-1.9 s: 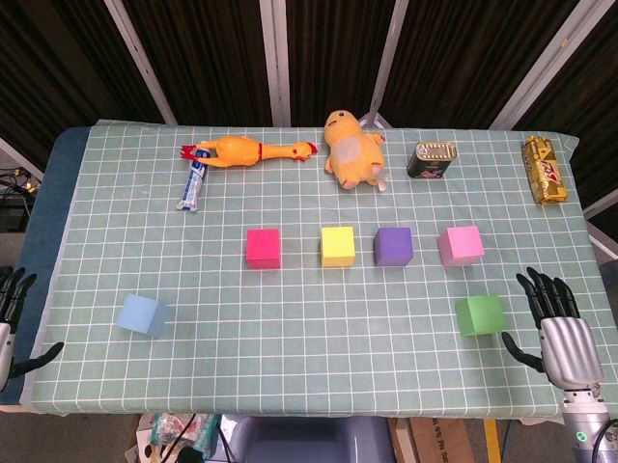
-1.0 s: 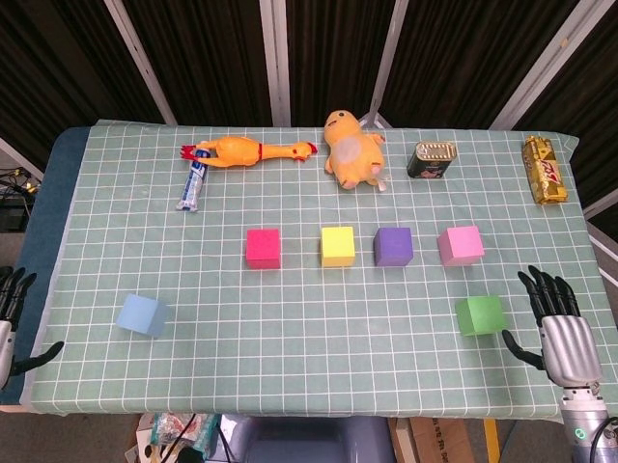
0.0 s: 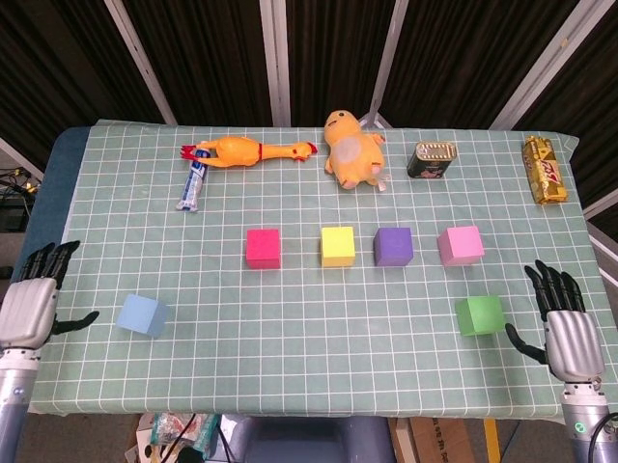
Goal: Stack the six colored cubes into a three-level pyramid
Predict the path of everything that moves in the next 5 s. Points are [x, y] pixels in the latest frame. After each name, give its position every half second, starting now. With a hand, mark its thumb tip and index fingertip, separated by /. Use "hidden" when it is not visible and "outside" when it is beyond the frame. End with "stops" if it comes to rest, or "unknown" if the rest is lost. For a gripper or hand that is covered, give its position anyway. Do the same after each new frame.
red cube: [263, 249] [263, 249] [263, 249] [263, 249] [263, 249] [264, 251] [271, 246] [291, 244] [300, 247] [305, 247] [306, 247]
left robot hand: [98, 313]/[79, 242] [170, 276]/[167, 206] [223, 263]/[225, 196] [244, 260]/[246, 196] [253, 264]/[258, 202] [261, 266]/[267, 205] [268, 260]/[275, 202] [288, 258]/[295, 201] [297, 261]/[304, 203] [302, 262]/[309, 205] [305, 261]/[312, 205]

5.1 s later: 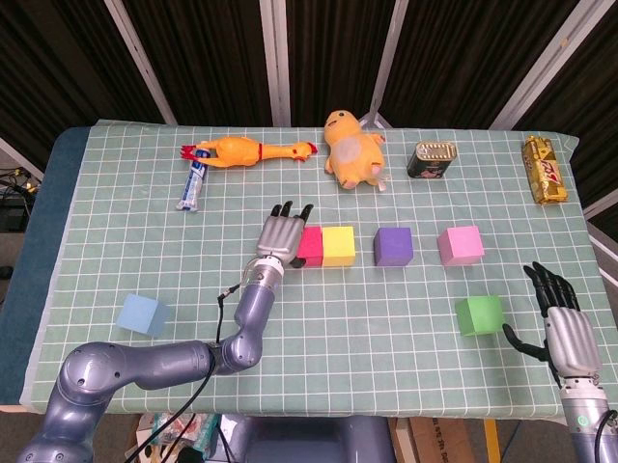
left robot hand: [305, 261]/[312, 205] [307, 263]/[314, 206] [309, 263]/[316, 206] [306, 273]/[317, 215] [296, 265]/[308, 203] [277, 268]/[287, 206] [260, 283]/[268, 221] [269, 292]/[280, 232] [272, 294]/[283, 234] [278, 292]/[288, 232] [282, 290]/[293, 231]

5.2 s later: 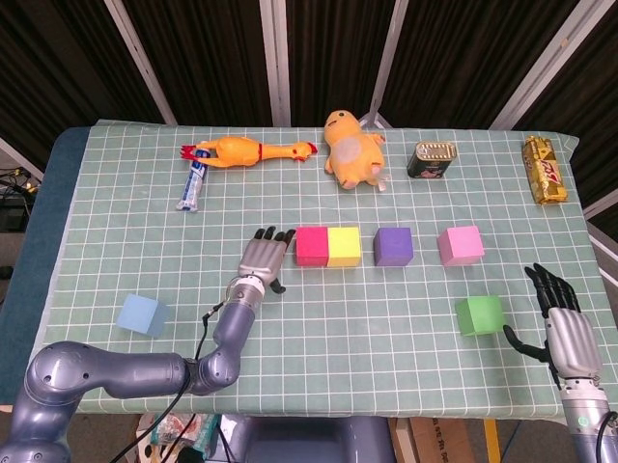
purple cube: [393, 247] [393, 247] [393, 247] [393, 247] [393, 247] [393, 247] [393, 247] [393, 247] [393, 248] [385, 246] [379, 245]
left robot hand: [284, 289]/[295, 231] [281, 289]/[292, 231] [253, 269]/[257, 204] [196, 263]/[189, 192] [142, 266]/[120, 191] [122, 263]/[91, 184] stops
right robot hand: [504, 326]/[525, 267] [504, 326]/[525, 268] [505, 327]/[525, 269] [494, 323]/[510, 264] [460, 305]/[463, 244] [416, 281]/[404, 220] [401, 275]/[385, 220] [396, 275]/[383, 221] [391, 262]/[381, 212] [384, 259]/[374, 208] [377, 259]/[368, 208]

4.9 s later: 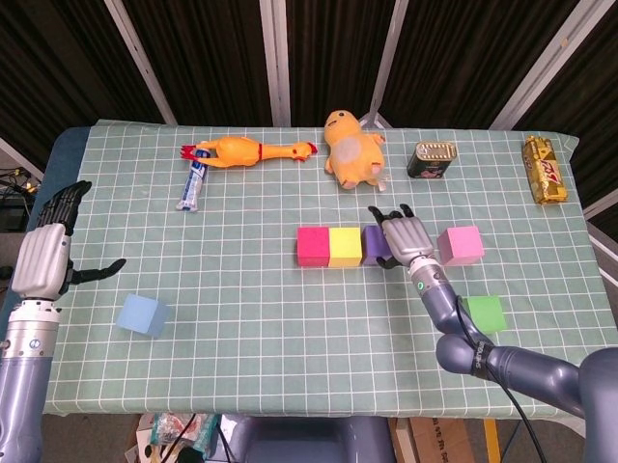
right robot hand: [378, 258]/[369, 207] [373, 260]/[364, 208] [370, 260]/[361, 208] [370, 261]/[361, 209] [368, 262]/[359, 212] [371, 264]/[363, 212] [384, 270]/[377, 216] [400, 277]/[396, 223] [403, 286]/[397, 234] [399, 291]/[392, 240] [393, 292]/[386, 240]

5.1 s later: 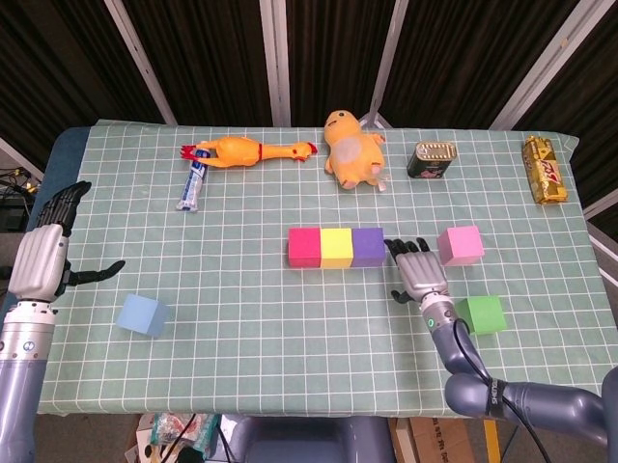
green cube: [480, 315] [480, 315] [480, 315] [480, 315] [480, 315] [480, 315] [480, 315] [480, 315] [476, 313] [472, 311] [437, 270]
right robot hand: [392, 292]/[385, 240] [391, 293]/[384, 242] [391, 292]/[383, 242] [403, 283]/[398, 230] [427, 287]/[421, 230] [456, 304]/[448, 247] [472, 326]/[458, 270] [483, 337]/[468, 282] [482, 336]/[469, 281] [477, 330]/[467, 276] [445, 290]/[432, 234]

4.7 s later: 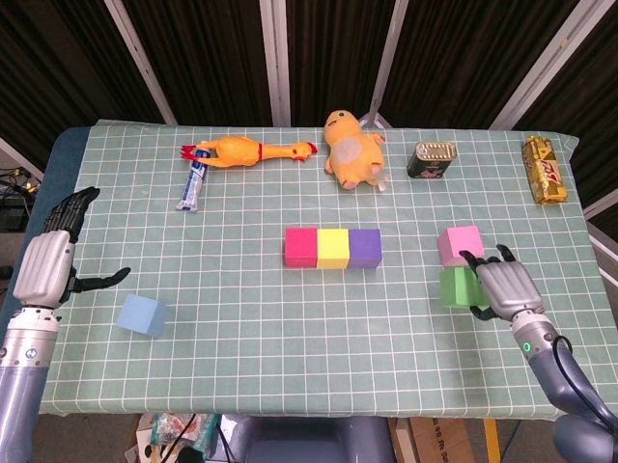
green cube: [464, 287] [414, 255] [375, 239] [356, 233] stops
right robot hand: [471, 308]/[461, 252] [423, 275]/[407, 219] [382, 257]/[372, 202] [360, 251]/[352, 197] [356, 251]/[346, 197] [365, 253]/[352, 200] [361, 257]/[349, 204] [358, 253]/[347, 201] [360, 253]/[349, 201] [360, 256]/[348, 202] [365, 259]/[352, 203]

